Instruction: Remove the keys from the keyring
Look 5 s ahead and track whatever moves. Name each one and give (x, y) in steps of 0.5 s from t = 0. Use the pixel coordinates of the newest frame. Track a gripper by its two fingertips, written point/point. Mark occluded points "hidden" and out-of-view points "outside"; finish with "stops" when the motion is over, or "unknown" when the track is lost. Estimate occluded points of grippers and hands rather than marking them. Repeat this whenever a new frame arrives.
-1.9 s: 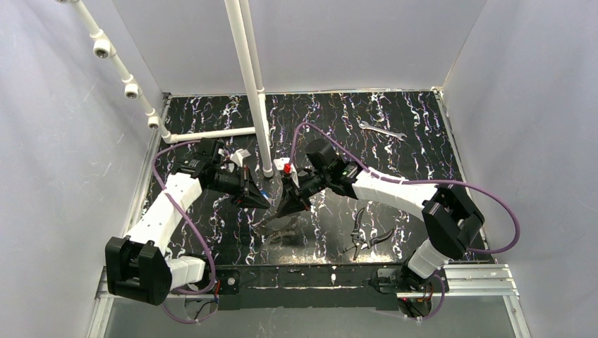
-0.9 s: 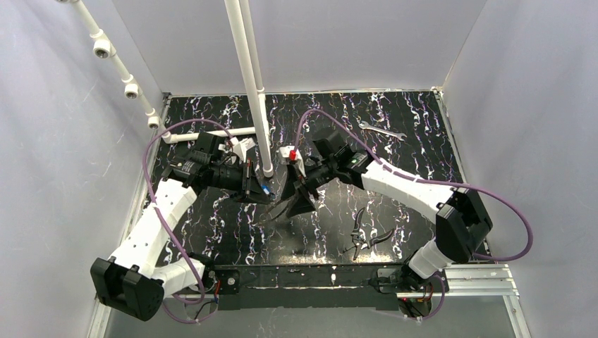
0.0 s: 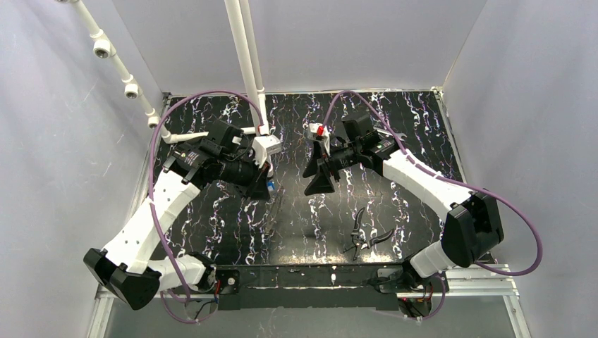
large metal keyring disc: (274, 212) (277, 215) (280, 217) (283, 222) (285, 225) (283, 221) (287, 225) (285, 223) (287, 221) (283, 224) (283, 225)
blue-headed key: (271, 187) (272, 193) (274, 199) hidden hidden hidden hidden hidden hidden hidden hidden
robot's left gripper: (270, 196)/(270, 197) (272, 193)/(272, 194) (274, 199)/(274, 201) (277, 207)/(277, 208) (279, 206)/(279, 208) (279, 207)/(279, 208) (275, 210)/(274, 211) (274, 212)/(273, 213) (275, 211)/(275, 212) (273, 210)/(273, 211) (273, 205)/(273, 207)
robot's right gripper: (304, 192)/(302, 177) (305, 190)/(303, 175) (302, 193)/(299, 178) (293, 212)/(288, 200) (286, 217)/(282, 208) (284, 213)/(283, 210) (283, 210)/(283, 210) (282, 206)/(282, 206) (282, 206)/(282, 206) (287, 207)/(287, 204) (288, 203)/(286, 195)

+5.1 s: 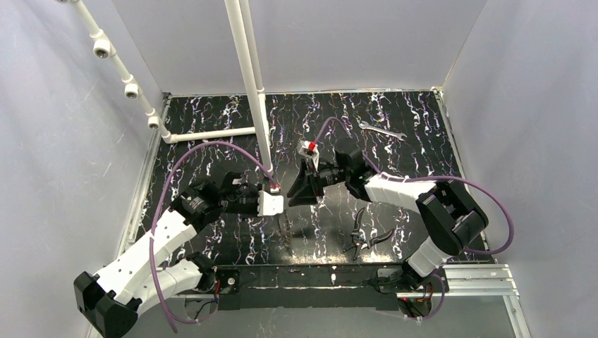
large metal keyring disc: (283, 225) (280, 222) (279, 223) (277, 220) (278, 217) (279, 219) (279, 218) (276, 218) (277, 214) stops
robot's right gripper: (288, 203)/(286, 196) (292, 206)/(290, 195) (285, 214)/(283, 202) (279, 213)/(278, 202) (278, 210)/(277, 204) (279, 210)/(279, 205) (282, 212)/(281, 204) (282, 208)/(282, 199) (286, 205)/(287, 201) (282, 206)/(283, 200) (281, 205)/(282, 198)

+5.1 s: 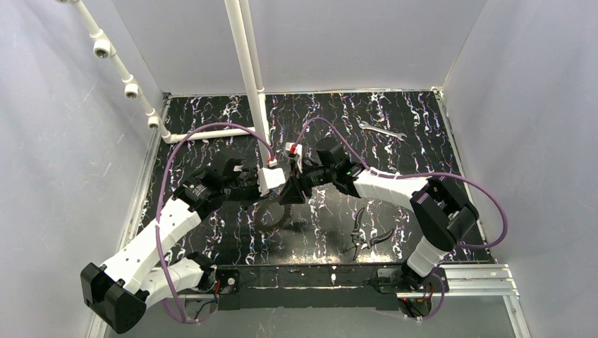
blue-headed key: hidden hidden (272, 192) (269, 189) (267, 187) (267, 187) (266, 186) (266, 186) (261, 185) (258, 185) (260, 191)
robot's left gripper: (269, 195)/(269, 196) (269, 195)/(270, 196) (268, 194)/(268, 195) (265, 192)/(265, 193) (264, 191)/(264, 192) (265, 194)/(265, 195) (265, 192)/(265, 194) (264, 192)/(265, 193) (256, 189)/(257, 190) (257, 198)/(258, 199) (261, 198)/(261, 199)
robot's right gripper: (279, 203)/(280, 195) (271, 205)/(272, 196) (271, 199)/(272, 196) (272, 196)/(272, 196) (277, 200)/(277, 200) (274, 200)/(275, 194) (268, 199)/(270, 191) (268, 196)/(268, 195) (269, 195)/(269, 195) stops

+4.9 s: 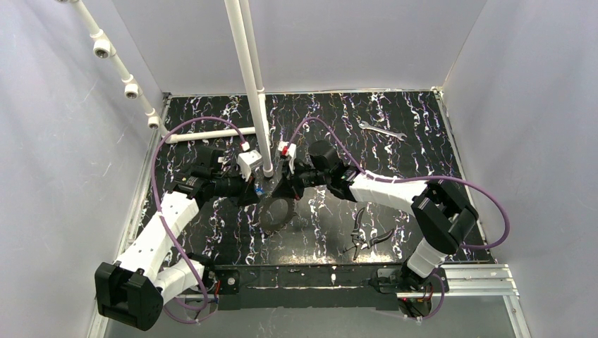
large metal keyring disc: (276, 213) (270, 208) (280, 204) (307, 198) (339, 200) (345, 203) (341, 204) stops
blue-headed key: (260, 190) (260, 191) (258, 191) (254, 189) (246, 191) (247, 197) (254, 205) (267, 209) (277, 206) stops
robot's left gripper: (259, 199)/(260, 200) (260, 201)/(261, 202) (258, 200)/(259, 201) (254, 196)/(255, 197) (249, 194)/(250, 195) (245, 199)/(246, 200) (245, 206)/(245, 207) (254, 215)/(255, 216) (273, 212)/(273, 212) (270, 205)/(278, 217) (245, 181)/(264, 202)
robot's right gripper: (272, 194)/(272, 194) (272, 189)/(272, 189) (281, 184)/(281, 184) (309, 174)/(309, 174) (341, 178)/(341, 178) (336, 183)/(336, 183) (325, 196)/(325, 196) (317, 195)/(318, 194) (318, 194)/(327, 185) (330, 182)/(342, 171) (343, 172)/(357, 159)

